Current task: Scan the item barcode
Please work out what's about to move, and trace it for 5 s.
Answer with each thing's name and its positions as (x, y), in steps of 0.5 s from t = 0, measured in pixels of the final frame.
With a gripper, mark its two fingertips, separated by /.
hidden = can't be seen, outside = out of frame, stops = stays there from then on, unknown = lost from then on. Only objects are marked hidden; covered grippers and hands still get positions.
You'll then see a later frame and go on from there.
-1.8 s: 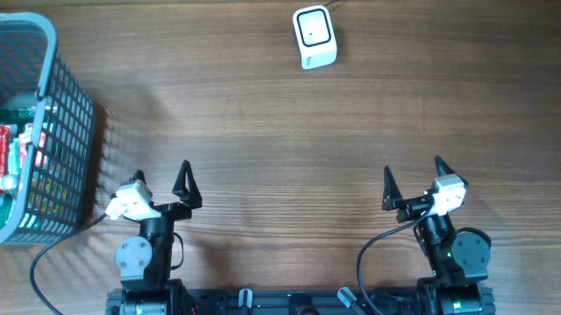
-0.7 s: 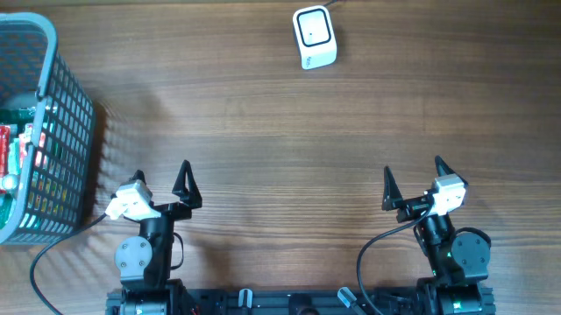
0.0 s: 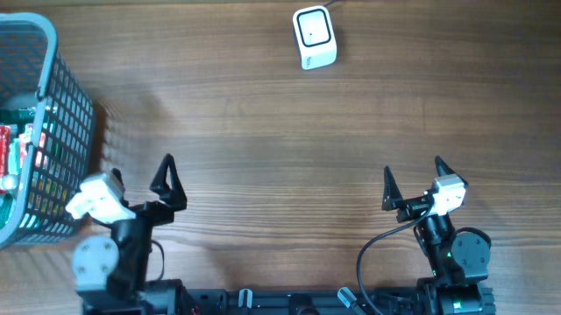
pink tissue pack: (32, 146) hidden hidden hidden (32, 146) (32, 146) (32, 146) (32, 146) (32, 146) hidden (173, 103)
robot's left gripper: (123, 168)/(168, 156) (117, 127)/(168, 109) (9, 135)/(55, 86) outside/(12, 118) outside outside/(1, 115) outside/(40, 120) (42, 152)/(75, 143) (37, 141)/(57, 136) outside (156, 70)/(184, 67)

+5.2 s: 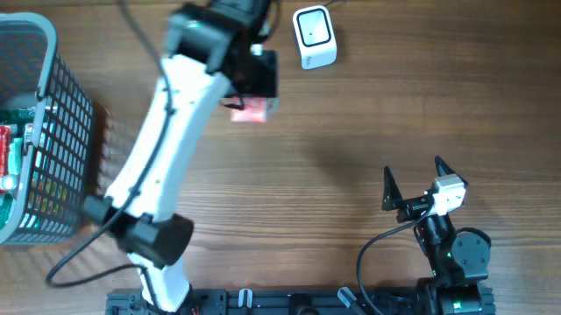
pink tissue pack: (249, 108) (314, 154) (340, 181) (346, 197) (348, 202) stops
green-lidded jar: (262, 94) (320, 131) (339, 143) stops
robot's left gripper: (236, 83)/(262, 82) (331, 138)/(355, 139) (324, 132)/(366, 135) outside outside/(1, 147) outside/(4, 140) outside/(9, 154) outside/(26, 183) (13, 188)/(40, 183) outside/(8, 164) (65, 90)/(87, 91)

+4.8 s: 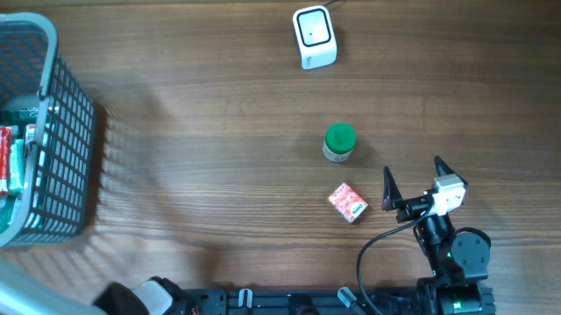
yellow bottle with silver cap: hidden (177, 115) (231, 109) (284, 104) (316, 140) stops
robot's left gripper: outside (160, 99)/(176, 103) (223, 82)/(235, 84) (282, 83)/(292, 85) (312, 121)/(333, 131) (285, 72)/(329, 94) (31, 28)/(98, 27) outside stops

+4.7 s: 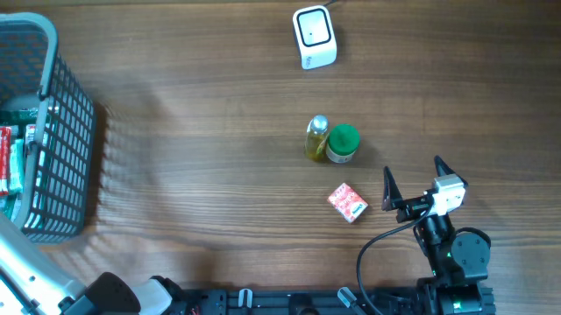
green 3M glove package: (19, 166) (19, 166) (19, 166) (19, 166) (19, 166) (29, 164) (29, 164) (31, 163) (31, 158) hidden (209, 116)
red stick packet: (4, 160) (4, 160) (4, 160) (4, 160) (4, 160) (18, 156) (21, 156) (16, 158) (7, 158) hidden (181, 107)
light teal wipes packet: (15, 166) (15, 166) (15, 166) (15, 166) (15, 166) (25, 163) (26, 163) (23, 163) (19, 162) hidden (195, 112)
robot's left gripper: outside outside outside outside/(38, 136) outside/(29, 168) (17, 172)/(40, 161) (3, 173)/(45, 155) (8, 180)/(47, 162) (27, 167)/(29, 166) outside (174, 93)/(177, 93)

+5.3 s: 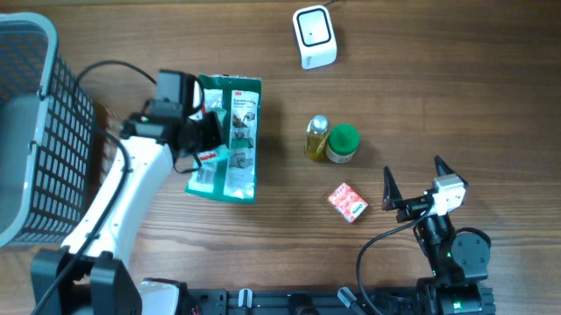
green 3M glove package: (225, 138) (248, 155) (266, 166) stops
red stick packet: (202, 128) (230, 146) (251, 164) stops
light teal wipes packet: (213, 135) (237, 151) (252, 163) stops
robot's left gripper: (213, 133)/(215, 133) (252, 160)/(263, 158) (237, 154)/(277, 156) (137, 117)/(179, 99) (127, 119)/(168, 100) stops

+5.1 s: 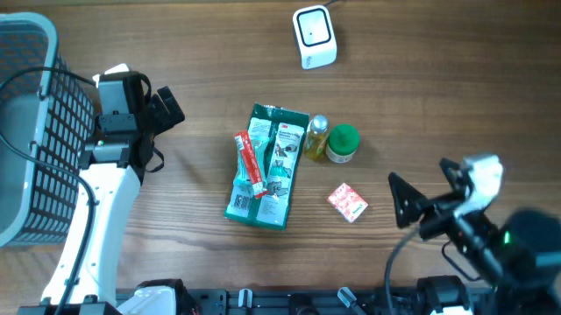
pink tissue pack: (348, 202) (348, 202) (348, 202) (348, 202) (335, 208) (334, 208) (333, 208) (330, 210) (317, 187) (321, 176) (314, 167)
robot's right gripper: (390, 175)/(437, 160) (380, 182)/(387, 181) (377, 197)/(381, 199) (367, 198)/(369, 199) (347, 203)/(353, 204) (343, 210)/(352, 211) (338, 207)/(348, 208) (337, 209)/(339, 209) (324, 182)/(324, 181) (329, 172)/(328, 171) (327, 170)/(327, 170)

